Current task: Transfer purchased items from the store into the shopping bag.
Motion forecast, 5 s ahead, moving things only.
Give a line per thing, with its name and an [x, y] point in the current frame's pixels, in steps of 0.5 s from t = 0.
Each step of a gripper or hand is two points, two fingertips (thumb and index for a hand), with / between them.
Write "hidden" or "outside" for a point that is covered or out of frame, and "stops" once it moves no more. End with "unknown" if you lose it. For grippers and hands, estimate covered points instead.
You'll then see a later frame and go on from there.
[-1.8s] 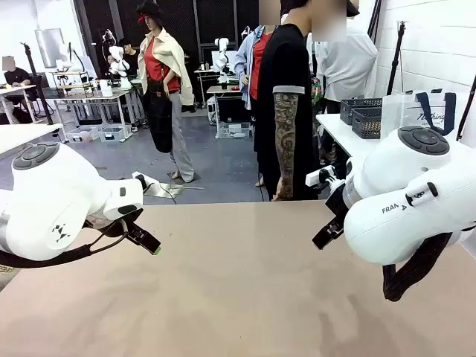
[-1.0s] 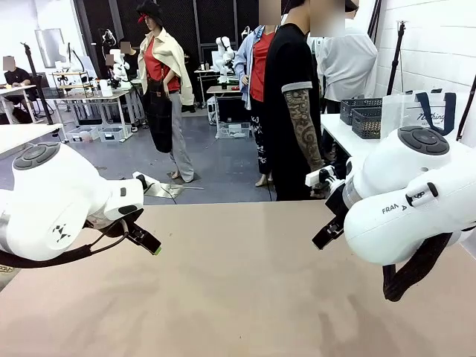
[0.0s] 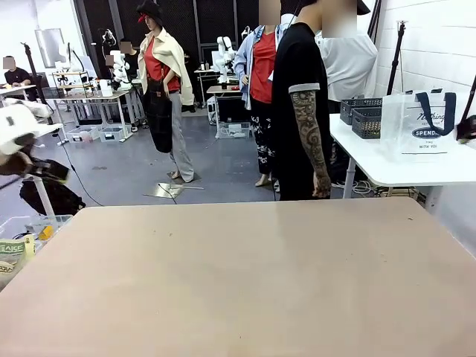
translucent white shopping bag with navy handles: [422, 126] [422, 126] [415, 125] [386, 120] [332, 120] [267, 162] [228, 213] [223, 227] stops
hand on the left: [330, 190]/[327, 198] [360, 149]/[361, 155] [377, 115]/[381, 119] [344, 109]/[348, 114] [287, 107]/[292, 112] [240, 126]/[241, 133] [238, 160]/[230, 166] [229, 163]/[221, 170] [212, 175]/[206, 183] outside outside
hand on the right: outside outside outside [324, 159]/[321, 170] [308, 159]/[300, 166] [284, 149]/[276, 158] [314, 180]/[317, 191] [314, 190]/[320, 202] [301, 193]/[307, 203] [293, 195]/[299, 204] [296, 192]/[302, 201]
robot's left gripper: [67, 182]/[30, 174] [36, 174]/outside [42, 175]/[3, 176] [41, 175]/[2, 176] [41, 175]/[2, 176] [41, 175]/[2, 176] [41, 175]/[2, 176] [41, 175]/[2, 176] [41, 175]/[2, 176] [43, 173]/[4, 174] [112, 118]/[79, 111]
robot's right gripper: outside/[458, 141] outside outside outside outside outside outside outside outside outside [456, 60]/[413, 70]

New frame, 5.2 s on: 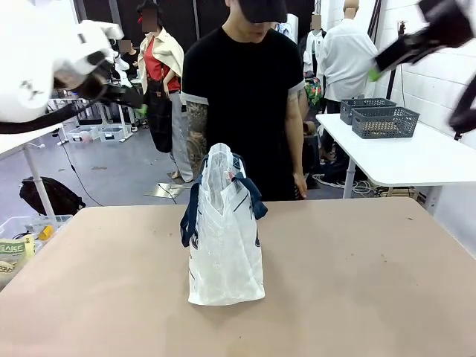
translucent white shopping bag with navy handles: [225, 229] [225, 229] [225, 229] [225, 229] [225, 229] [225, 229] [224, 229] [224, 228] [221, 223] [216, 216] [215, 215]
dark gray plastic basket: [385, 122] [385, 122] [385, 122] [385, 122] [385, 122] [385, 122] [384, 122] [383, 121] [362, 126] [331, 138] [321, 156]
brown spiral notebook: hidden hidden hidden hidden hidden hidden hidden hidden [351, 135] [333, 142] [323, 156]
hand on the left: outside [272, 198]/[268, 206] [321, 178]/[321, 186] [346, 158]/[343, 169] [364, 143]/[364, 153] [381, 128]/[385, 138] [391, 119]/[396, 128] [390, 117]/[395, 125] [355, 121]/[360, 129] outside outside
hand on the right: [298, 190]/[304, 199] outside outside outside outside outside outside [372, 106]/[380, 112] [359, 111]/[369, 112] [341, 118]/[349, 120] [339, 133]/[347, 135]
robot's left gripper: [148, 112]/[118, 105] [165, 119]/[136, 112] [197, 122]/[168, 119] [207, 136]/[178, 136] [216, 143]/[188, 146] [219, 148]/[190, 153] [218, 157]/[192, 161] [211, 159]/[198, 161] [200, 160]/[200, 160] [172, 154]/[172, 154] [165, 155]/[165, 155]
robot's right gripper: [398, 65]/[362, 79] [372, 73]/[339, 88] [317, 89]/[285, 108] [269, 117]/[237, 130] [257, 137]/[224, 146] [253, 160]/[220, 166] [251, 169]/[220, 175] [244, 172]/[225, 176] [241, 172]/[238, 173] [260, 166]/[259, 166] [261, 167]/[261, 167]

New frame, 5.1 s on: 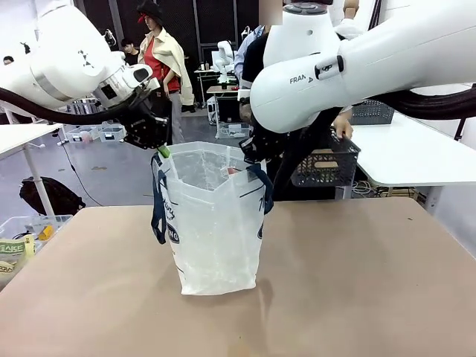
dark gray plastic basket: [321, 159] [344, 202] [346, 215] [349, 228] stops
brown spiral notebook: [322, 159] [336, 202] [338, 215] [341, 227] [341, 227] [341, 227] [341, 226] [343, 224] [345, 221] [305, 210] [255, 204]
small yellow tape measure: hidden [310, 201] [313, 214] [315, 228] stops
hand on the left: outside [300, 172]/[299, 199] [297, 175]/[291, 207] [293, 178]/[283, 215] outside outside [279, 176]/[276, 188] [306, 190]/[303, 203] [332, 205]/[329, 218] [298, 192]/[292, 202] [253, 187]/[247, 198]
hand on the right: [339, 137]/[348, 138] [366, 177]/[378, 180] [367, 178]/[385, 192] [368, 179]/[391, 205] [316, 189]/[321, 198] [318, 189]/[322, 198] [326, 190]/[330, 199] [338, 190]/[342, 199] [350, 190]/[355, 199] [349, 188]/[355, 198] [346, 187]/[355, 196]

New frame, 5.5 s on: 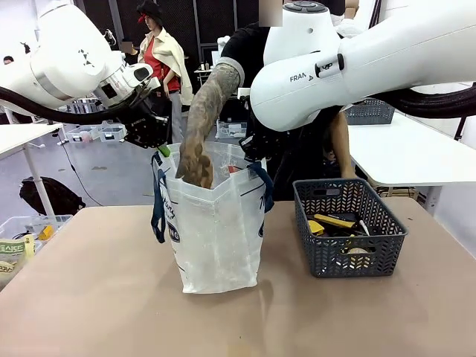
brown spiral notebook: [206, 198] [217, 247] [219, 253] stops
small yellow tape measure: [315, 228] [315, 228] [315, 228] [315, 228] hidden [356, 151] [357, 153] [356, 153] [331, 153] hidden hidden
white marker with blue tip: hidden hidden hidden hidden hidden hidden [358, 158] [357, 156] [330, 160] hidden hidden
hand on the left: [207, 183]/[201, 195] [221, 183]/[212, 194] [274, 154]/[274, 165] [326, 189]/[332, 202] [334, 176]/[341, 188] [327, 226]/[332, 233] [340, 207]/[332, 216] [339, 209]/[335, 222] [325, 175]/[326, 190] [286, 173]/[284, 190] [232, 198]/[221, 219]
hand on the right: [344, 185]/[355, 193] [351, 179]/[361, 187] [358, 165]/[366, 167] [349, 150]/[357, 154] [347, 147]/[346, 158] [359, 148]/[350, 165] [360, 152]/[366, 168] [360, 151]/[370, 167] [354, 148]/[346, 175] [353, 144]/[341, 170] [356, 140]/[351, 155]

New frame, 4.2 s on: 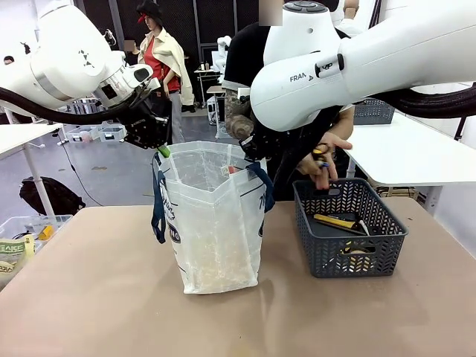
yellow utility knife: [335, 221] [335, 221] [335, 221] [334, 221] [331, 221] [324, 214] [325, 223] [327, 233] [329, 190] hidden hidden
thin dark pencil: [341, 228] [341, 228] [341, 228] [341, 228] [340, 231] [338, 233] hidden hidden [333, 213] hidden hidden
hand on the left: [318, 158]/[321, 173] [264, 183]/[258, 202] [222, 200]/[210, 222] [240, 192]/[229, 212] [298, 207]/[288, 221] [344, 213]/[335, 226] [346, 226]/[338, 237] [347, 239]/[340, 248] [340, 214]/[336, 226] outside outside
hand on the right: [351, 147]/[335, 179] [354, 142]/[345, 164] [357, 141]/[353, 154] [358, 147]/[353, 158] [357, 149]/[357, 157] [356, 150]/[358, 156] [357, 150]/[360, 157] [359, 150]/[361, 157] [363, 152]/[365, 159] [364, 154]/[359, 163] [365, 151]/[358, 161]

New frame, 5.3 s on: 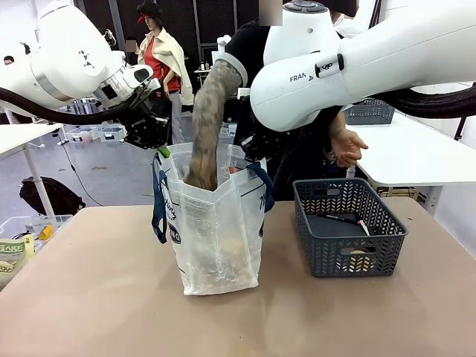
black marker with pink tip: [340, 219] [340, 219] [340, 219] [343, 218] [344, 215] [341, 210] [338, 200] [333, 164] [327, 128] hidden hidden
hand on the left: [216, 216]/[206, 231] [222, 187]/[215, 208] [301, 188]/[292, 198] [355, 226]/[359, 224] [352, 231]/[364, 224] [344, 227]/[355, 223] [337, 216]/[346, 215] [334, 176]/[341, 181] [332, 137]/[335, 147] [232, 186]/[222, 198] [226, 240]/[215, 253]
hand on the right: [367, 147]/[361, 157] [366, 150]/[359, 160] [370, 150]/[364, 160] [374, 150]/[368, 159] [376, 152]/[372, 160] [377, 153]/[372, 162] [377, 155]/[372, 163] [376, 158]/[372, 165] [376, 160]/[371, 167] [366, 156]/[362, 164] [367, 155]/[362, 163]

